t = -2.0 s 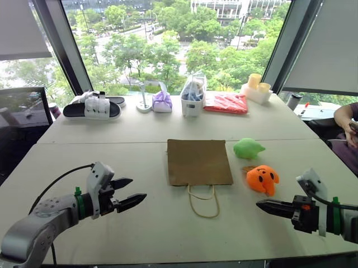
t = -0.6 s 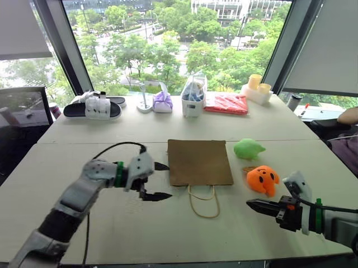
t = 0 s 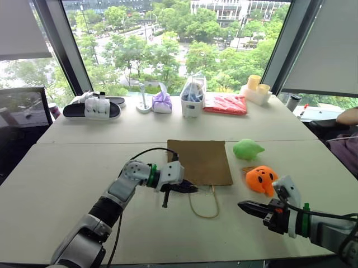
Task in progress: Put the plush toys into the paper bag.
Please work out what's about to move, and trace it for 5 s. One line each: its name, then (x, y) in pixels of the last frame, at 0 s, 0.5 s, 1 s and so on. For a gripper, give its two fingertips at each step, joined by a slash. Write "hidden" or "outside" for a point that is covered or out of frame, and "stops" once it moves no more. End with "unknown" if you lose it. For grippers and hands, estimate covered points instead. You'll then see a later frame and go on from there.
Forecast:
brown paper bag: (200, 162) (201, 152) (200, 156) (194, 156) (190, 160) stops
orange plush toy: (262, 179) (259, 179) (258, 178) (253, 175) (253, 175) (254, 173) (254, 171) (253, 162) (230, 163) (208, 164) (197, 164)
green plush toy: (248, 149) (245, 149) (244, 148) (239, 146) (239, 146) (241, 147) (242, 147) (243, 147) (242, 147) (242, 147) (239, 146)
left gripper: (197, 188)/(199, 190) (204, 137)/(204, 139) (209, 134)/(209, 136) (209, 113)/(209, 114) (204, 121)/(204, 122) (205, 125)/(205, 126) (206, 129)/(206, 130) (206, 128)/(207, 130) (206, 126)/(206, 128) (205, 123)/(206, 125) (202, 122)/(202, 124)
right gripper: (237, 204)/(238, 203) (210, 180)/(211, 179) (198, 163)/(200, 161) (195, 160)/(201, 156) (201, 168)/(204, 166) (222, 169)/(227, 164) (242, 170)/(250, 163) (254, 157)/(265, 153) (246, 150)/(259, 147) (239, 144)/(254, 141) (241, 137)/(257, 136)

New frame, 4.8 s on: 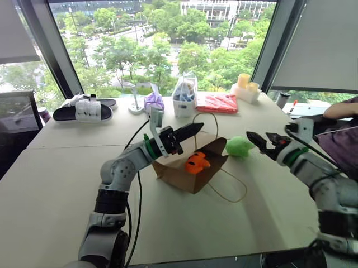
brown paper bag: (190, 161) (190, 161) (190, 161) (189, 160) (190, 158) (191, 157) (194, 156) (202, 155) (209, 154) (202, 163) (200, 165)
orange plush toy: (197, 164) (196, 163) (197, 162) (198, 162) hidden (197, 162) (201, 162) (210, 161) (219, 160) (209, 165) hidden
green plush toy: (239, 146) (239, 146) (235, 155) (222, 160) (198, 155) (195, 155) (196, 156) (201, 156) (206, 157) (198, 165) (196, 168)
left gripper: (203, 122)/(204, 124) (200, 122)/(201, 124) (202, 120)/(202, 122) (205, 118)/(205, 120) (201, 112)/(202, 114) (197, 109)/(197, 110) (194, 108)/(195, 109) (190, 106)/(190, 107) (185, 104)/(186, 105) (181, 113)/(182, 115) (167, 129)/(168, 130)
right gripper: (246, 132)/(266, 133) (233, 145)/(245, 141) (231, 151)/(242, 148) (219, 154)/(228, 151) (191, 154)/(200, 146) (214, 159)/(229, 153) (249, 160)/(265, 162) (253, 144)/(263, 144) (258, 128)/(261, 127) (240, 128)/(242, 127) (244, 146)/(246, 145)

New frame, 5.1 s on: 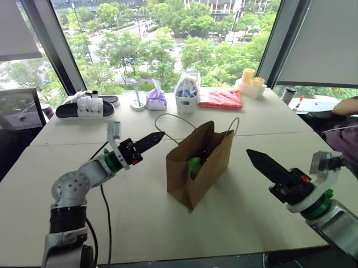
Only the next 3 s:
brown paper bag: (200, 165) (200, 165) (202, 165) (205, 165) (217, 162) (219, 168) (215, 168)
left gripper: (163, 132)/(165, 133) (163, 157)/(173, 164) (176, 160)/(184, 166) (189, 164)/(194, 168) (194, 148)/(197, 151) (199, 153)/(202, 156) (173, 145)/(177, 157)
right gripper: (246, 150)/(248, 149) (211, 182)/(213, 181) (203, 182)/(205, 181) (196, 182)/(197, 180) (208, 198)/(210, 196) (215, 208)/(217, 207) (230, 204)/(232, 202)

